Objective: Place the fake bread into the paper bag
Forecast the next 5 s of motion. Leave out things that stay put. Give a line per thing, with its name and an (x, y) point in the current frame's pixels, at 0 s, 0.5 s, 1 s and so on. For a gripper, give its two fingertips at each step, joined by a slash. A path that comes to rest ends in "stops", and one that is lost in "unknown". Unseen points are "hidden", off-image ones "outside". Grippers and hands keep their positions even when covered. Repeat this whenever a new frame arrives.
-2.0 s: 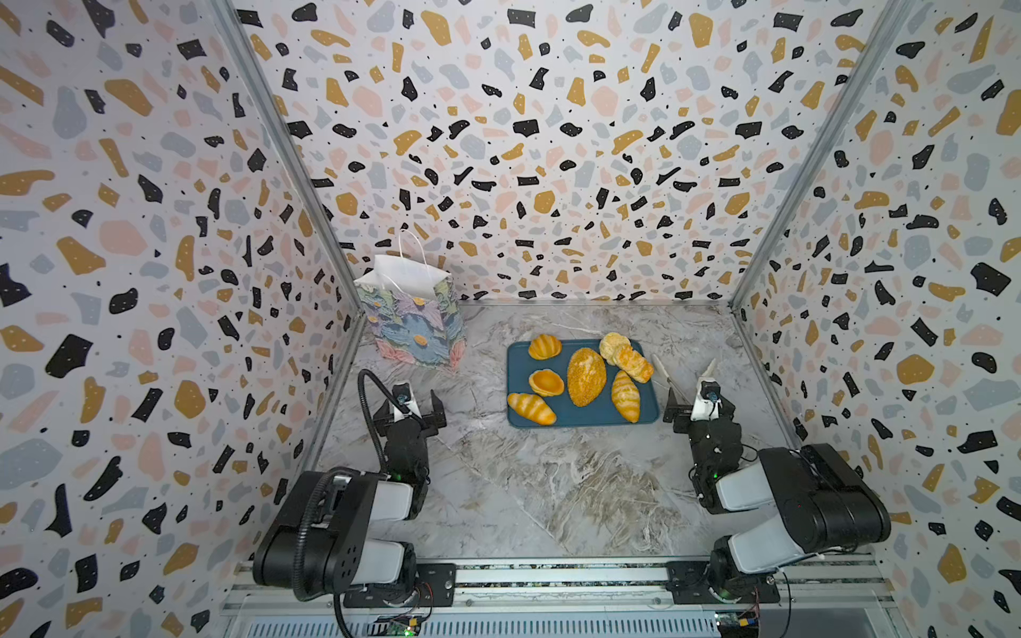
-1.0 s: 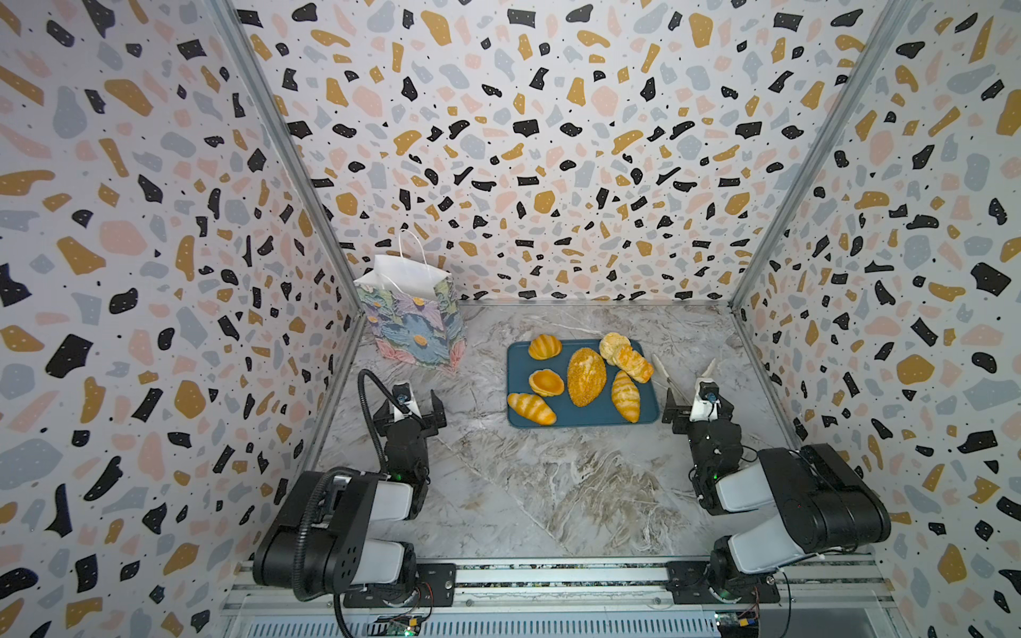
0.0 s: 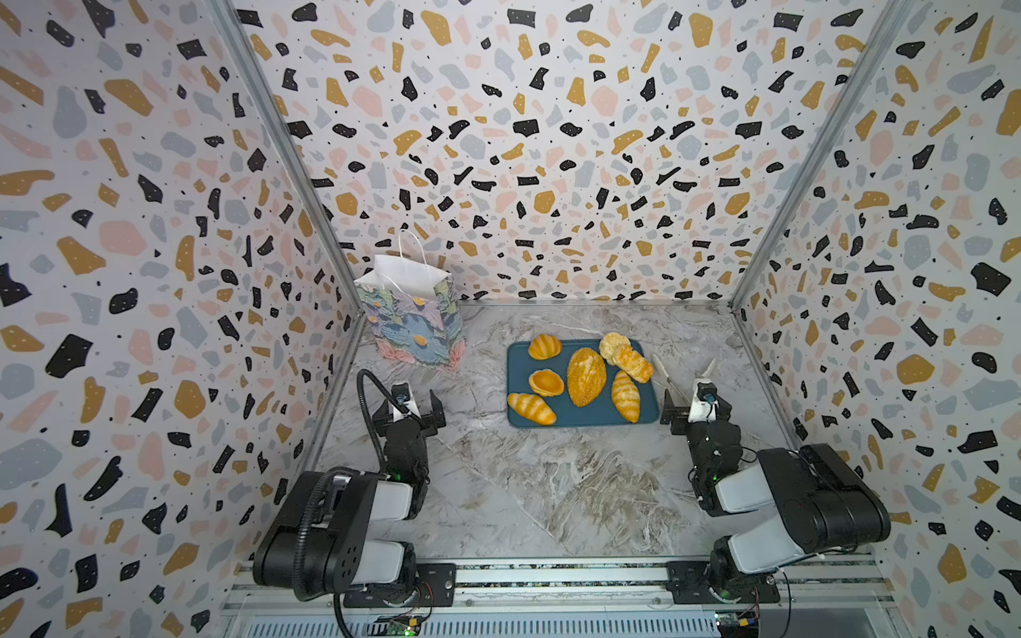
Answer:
robot's left gripper: (391, 399)/(432, 392) (374, 402)/(416, 388) (364, 403)/(404, 382) (370, 385)/(407, 362) (373, 367)/(411, 343) (363, 333)/(404, 307) (329, 297)/(375, 270) (333, 272)/(380, 255) (320, 265)/(363, 250) (340, 272)/(381, 260) (349, 273)/(383, 263)
robot's right gripper: (669, 391)/(708, 392) (673, 389)/(715, 390) (660, 383)/(701, 381) (652, 377)/(693, 373) (647, 376)/(687, 372) (645, 383)/(683, 380) (647, 381)/(686, 381) (648, 387)/(687, 386) (644, 393)/(682, 391) stops

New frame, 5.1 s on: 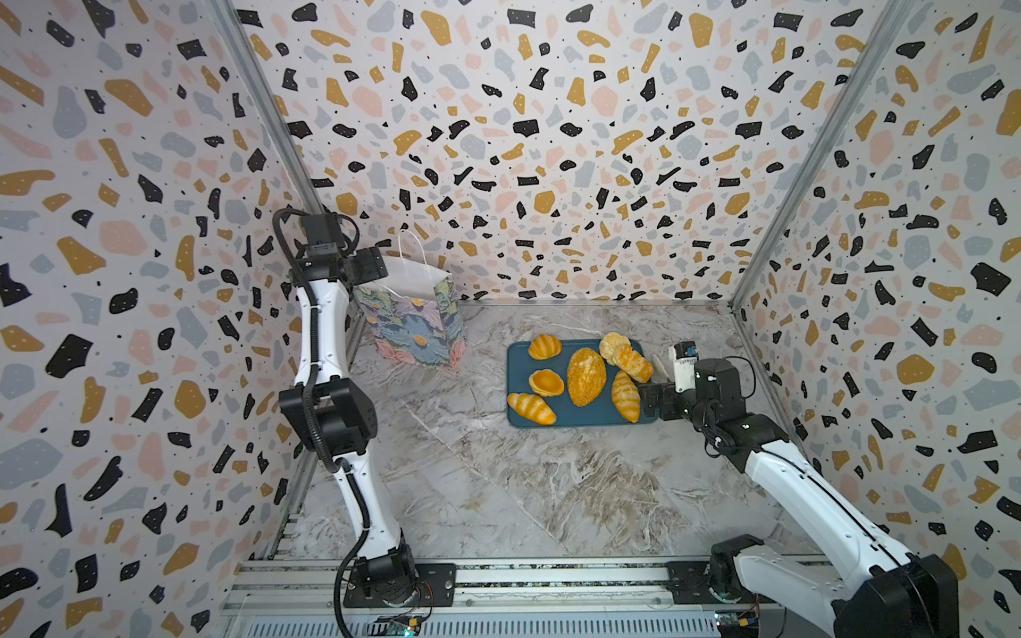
floral paper bag: (410, 313) (410, 313) (413, 312) (417, 310) (428, 321) (434, 346) (439, 359) stops
robot's left gripper: (349, 272)/(382, 263) (355, 270)/(378, 265) (364, 274)/(377, 270) (374, 274)/(374, 274) (384, 289)/(384, 289) (387, 313)/(387, 313) (391, 330)/(391, 330) (388, 333)/(396, 328) (379, 334)/(401, 321) (369, 324)/(402, 304) (362, 302)/(398, 282)

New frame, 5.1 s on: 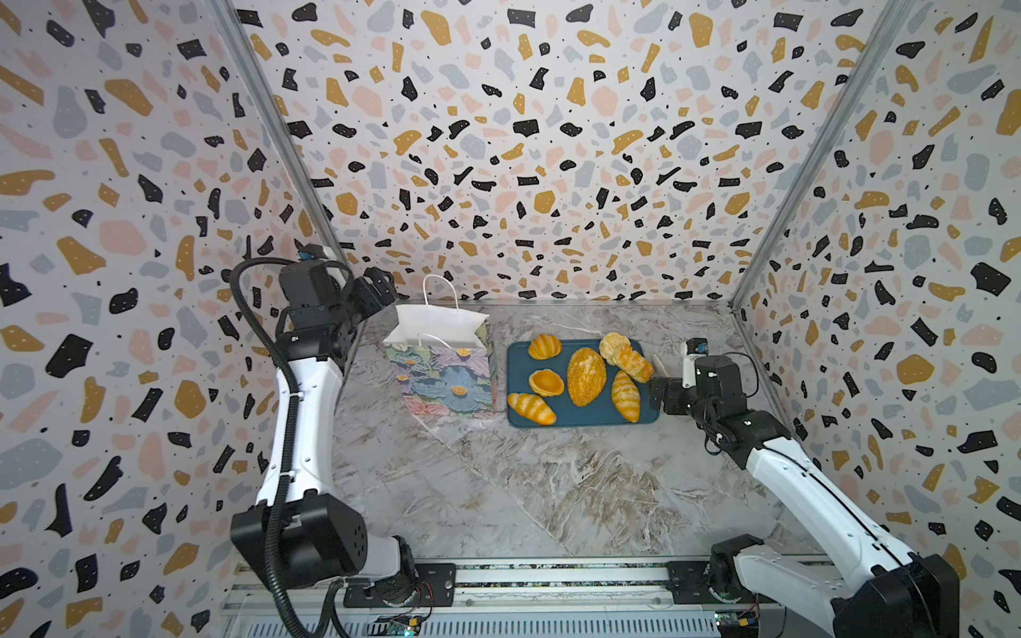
cream-tipped tongs: (691, 388) (691, 388) (691, 388) (691, 388) (691, 388) (691, 388) (691, 386) (695, 376) (694, 370) (691, 366) (687, 365)
robot's left gripper: (359, 297)/(394, 276) (350, 300)/(386, 279) (345, 311)/(383, 290) (342, 310)/(380, 289) (343, 311)/(381, 290) (343, 313)/(381, 291) (342, 313)/(380, 291) (342, 313)/(380, 292) (343, 312)/(380, 289) (362, 321)/(398, 301) (379, 334)/(413, 319)
robot's right gripper: (650, 383)/(690, 385) (667, 376)/(707, 383) (676, 373)/(716, 379) (669, 382)/(707, 384) (673, 392)/(711, 396) (670, 393)/(707, 397) (675, 394)/(702, 397) (681, 385)/(706, 390) (682, 380)/(707, 385) (684, 374)/(709, 379) (668, 377)/(694, 379)

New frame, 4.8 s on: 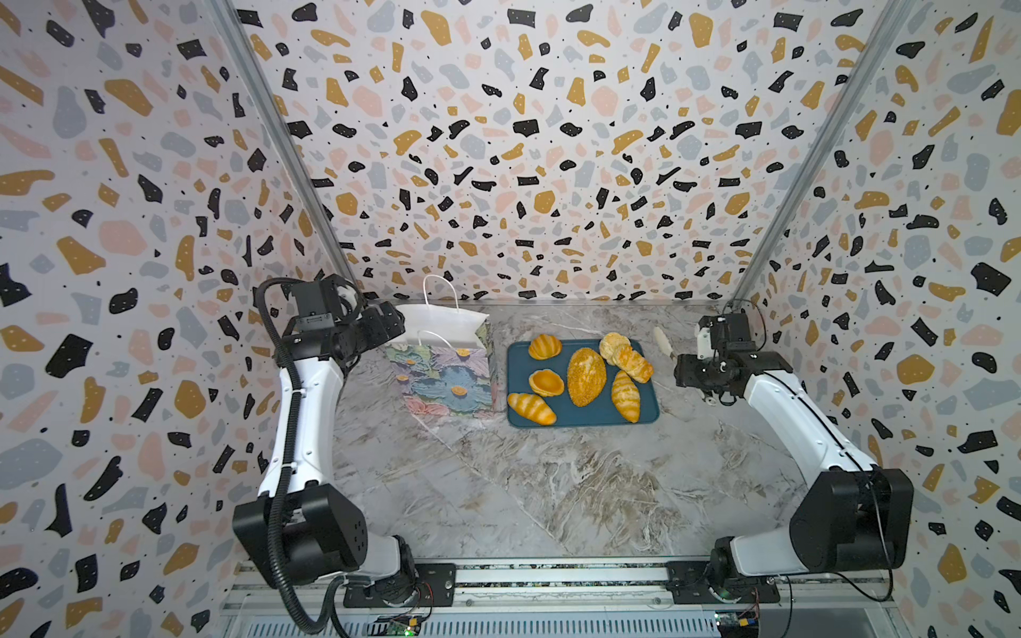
cream-tipped tongs: (689, 364) (684, 366) (679, 367) (675, 368) (649, 382) (614, 393) (592, 396) (581, 397) (577, 396) (572, 396) (569, 394)
robot's left gripper: (370, 335)/(406, 316) (384, 327)/(416, 316) (390, 326)/(411, 320) (397, 324)/(403, 323) (402, 324)/(402, 324) stops
robot's right gripper: (675, 373)/(701, 376) (671, 377)/(697, 379) (670, 376)/(696, 378) (664, 377)/(691, 378) (646, 392)/(672, 389) (618, 405)/(641, 393) (603, 413)/(623, 396) (594, 413)/(612, 395) (588, 411)/(605, 392) (583, 412)/(598, 393) (577, 408)/(591, 390)

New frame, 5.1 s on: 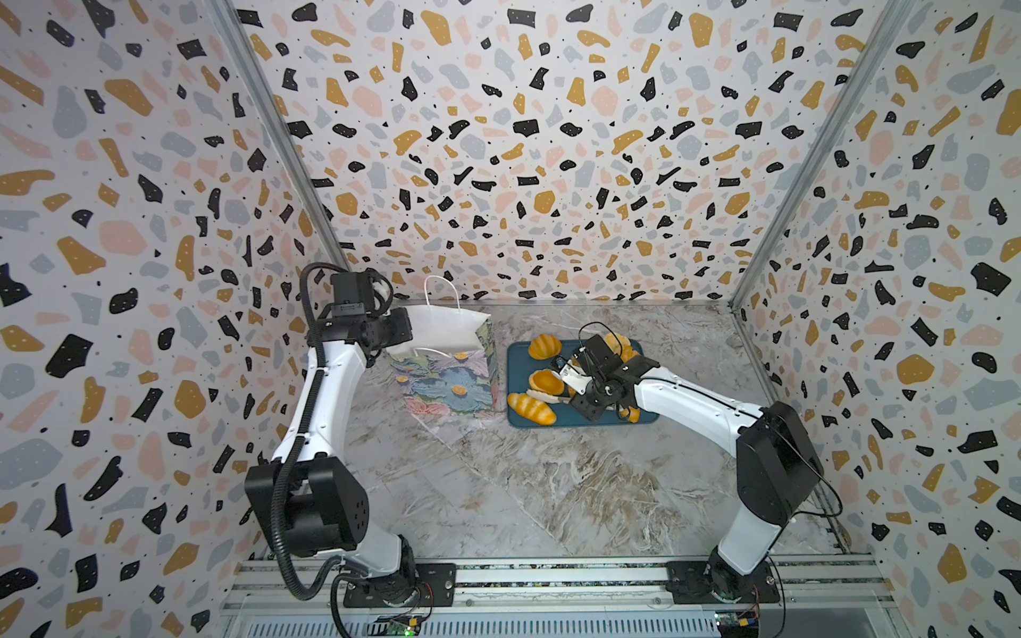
small round orange bread: (546, 383) (549, 379) (553, 376) (551, 381) (552, 378) (553, 374) (557, 366) (558, 358) (558, 350) (543, 333) (527, 309)
cream-tipped tongs: (568, 394) (572, 389) (576, 386) (571, 392) (573, 391) (574, 388) (576, 383) (577, 377) (577, 370) (564, 358) (548, 339)
robot's right gripper: (577, 408)/(591, 390) (577, 408)/(590, 391) (585, 400)/(598, 385) (578, 407)/(590, 392) (579, 404)/(588, 394) (580, 402)/(589, 393) (582, 399)/(592, 391) (584, 393)/(594, 385) (580, 388)/(591, 381) (565, 374)/(576, 367) (551, 356)/(562, 348)

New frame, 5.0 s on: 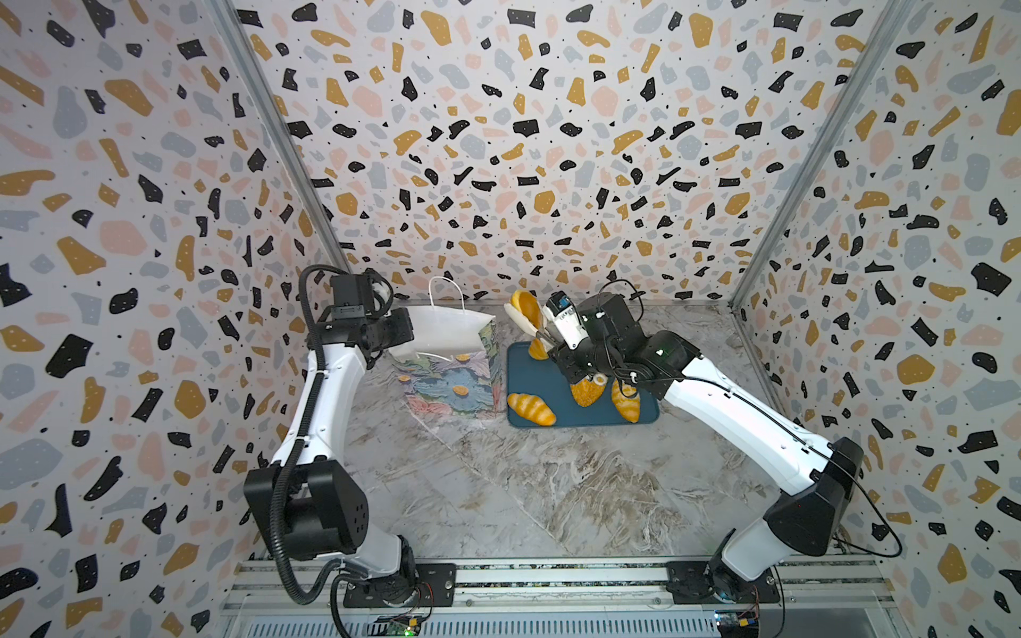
small round orange bread: (526, 308) (509, 295) (483, 306) (460, 315) (450, 317) hidden hidden hidden hidden hidden hidden
cream-tipped tongs: (547, 338) (530, 325) (506, 335) (484, 343) (474, 343) (472, 341) (483, 344) (507, 351) (525, 362) (557, 359) (562, 363)
robot's right gripper: (550, 355)/(561, 347) (532, 345)/(543, 337) (500, 355)/(512, 346) (486, 361)/(498, 352) (476, 362)/(490, 351) (473, 361)/(492, 347) (481, 360)/(500, 345) (511, 368)/(532, 353) (532, 385)/(554, 371) (558, 378)/(580, 367) (565, 377)/(587, 366)

